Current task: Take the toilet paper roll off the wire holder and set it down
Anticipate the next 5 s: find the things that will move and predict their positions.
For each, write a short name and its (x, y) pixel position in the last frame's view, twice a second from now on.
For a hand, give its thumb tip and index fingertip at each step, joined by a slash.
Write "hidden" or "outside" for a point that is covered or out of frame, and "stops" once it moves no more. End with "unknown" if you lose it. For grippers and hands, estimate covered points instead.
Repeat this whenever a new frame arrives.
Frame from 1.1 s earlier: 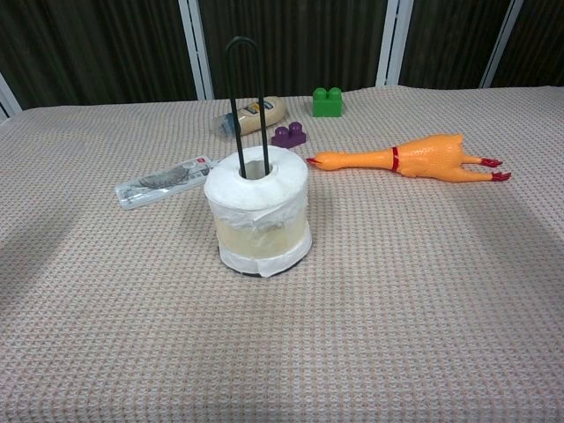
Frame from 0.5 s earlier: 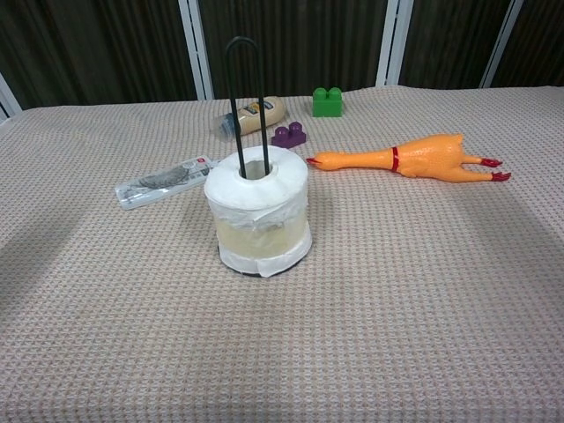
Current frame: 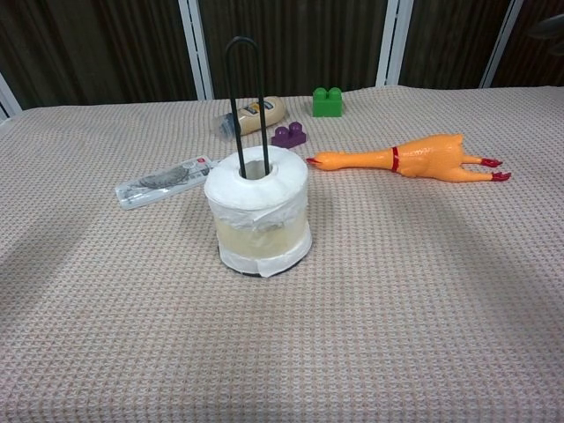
white toilet paper roll: (259, 211) (259, 211) (259, 211) (256, 211) (243, 214) (236, 203) (210, 140) (190, 32) (288, 13) (429, 97) (451, 194)
black wire roll holder: (256, 174) (256, 174) (256, 174) (253, 175) (241, 178) (233, 177) (220, 186) (211, 200) stops
five-fingered robot hand: (562, 128)/(528, 33) (362, 173)/(337, 74) (304, 209)/(290, 119) (281, 227)/(274, 142) (255, 240)/(254, 154) (245, 226)/(247, 143) (224, 165)/(238, 80) (194, 51)/(225, 0) outside (453, 119)/(464, 41) (474, 215)/(452, 115)

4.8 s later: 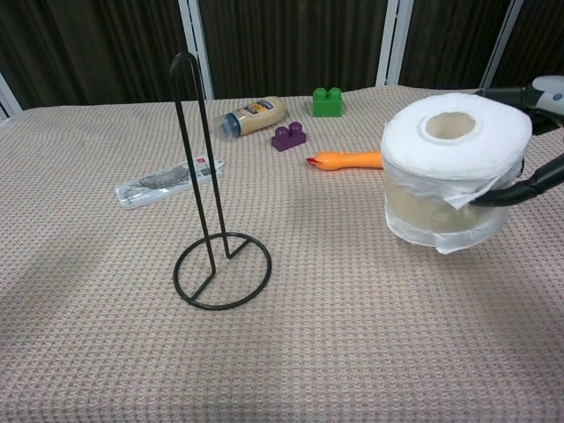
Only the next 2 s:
white toilet paper roll: (453, 170) (448, 229) stops
five-fingered robot hand: (470, 201)/(460, 102) (480, 237)/(439, 135) outside outside outside

